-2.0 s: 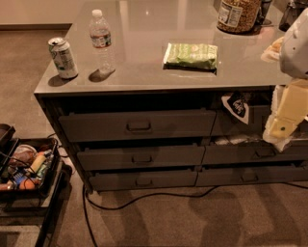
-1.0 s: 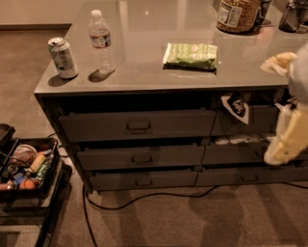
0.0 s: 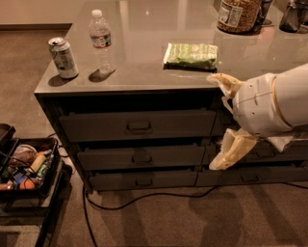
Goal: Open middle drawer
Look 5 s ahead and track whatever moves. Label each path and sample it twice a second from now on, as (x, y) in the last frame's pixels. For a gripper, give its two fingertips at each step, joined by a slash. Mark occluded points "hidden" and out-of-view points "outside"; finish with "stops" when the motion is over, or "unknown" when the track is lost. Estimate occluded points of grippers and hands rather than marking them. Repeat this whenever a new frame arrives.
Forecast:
robot gripper: (208, 78)/(211, 167) (205, 87)/(206, 173) (199, 108)/(198, 187) (194, 123)/(190, 198) (189, 131)/(185, 204) (184, 137)/(181, 208) (168, 156)/(167, 221) (165, 158)/(163, 217) (169, 159)/(166, 213) (173, 157)/(171, 211) (185, 150)/(187, 203)

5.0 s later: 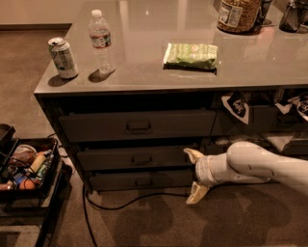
robot gripper: (185, 150)/(187, 203) (183, 149)/(186, 200) (175, 151)/(179, 200) (167, 151)/(172, 198) (164, 146)/(169, 190) (165, 144)/(168, 187) (164, 144)/(167, 187) (163, 142)/(165, 181) (162, 139)/(163, 174) (162, 139)/(163, 177) (162, 139)/(163, 179)

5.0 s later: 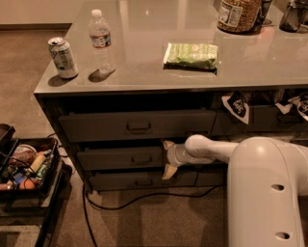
robot gripper: (162, 139)/(163, 179) (160, 144)/(161, 172) (159, 144)/(159, 163) (159, 144)/(159, 161) (159, 144)/(159, 159) (159, 144)/(159, 158) (159, 144)/(159, 158) (159, 144)/(159, 158) (158, 144)/(158, 164) (158, 144)/(158, 163) (158, 144)/(158, 158)

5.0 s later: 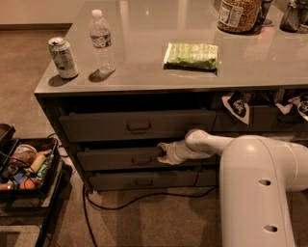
dark gray drawer with metal handle: (141, 157) (141, 157) (141, 157) (141, 158) (141, 159) (141, 161) (141, 161) (141, 163) (141, 164) (141, 166) (141, 167)
robot gripper: (158, 144)/(158, 158) (158, 144)/(157, 157) (157, 144)/(157, 157) (156, 145)/(156, 158) (156, 147)/(156, 160) (156, 149)/(156, 163) (155, 150)/(155, 164) (155, 153)/(156, 166) (155, 157)/(156, 169) (155, 161)/(156, 173) (154, 163)/(156, 175)

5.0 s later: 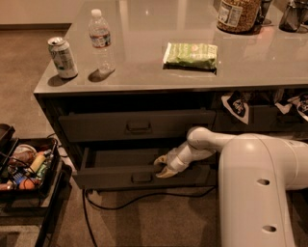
dark gray drawer with metal handle: (141, 167) (141, 168) (141, 168) (141, 169) (141, 170) (141, 170) (141, 171) (141, 171) (141, 171) (141, 173) (141, 175)
robot gripper: (154, 163)/(156, 175) (154, 164)/(156, 176) (154, 165)/(156, 178) (154, 166)/(156, 179) (154, 168)/(156, 180) (154, 169)/(157, 182) (154, 170)/(157, 183) (153, 170)/(156, 184) (153, 170)/(156, 184) (152, 167)/(160, 190) (151, 163)/(164, 196)

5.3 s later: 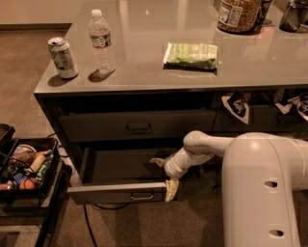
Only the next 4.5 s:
robot gripper: (151, 161)/(167, 201) (151, 160)/(167, 200) (151, 158)/(168, 197) (165, 153)/(177, 197) (178, 148)/(185, 196) (182, 148)/(189, 196) (182, 153)/(187, 192) (180, 163)/(183, 181) (179, 170)/(180, 173) (174, 170)/(175, 173)

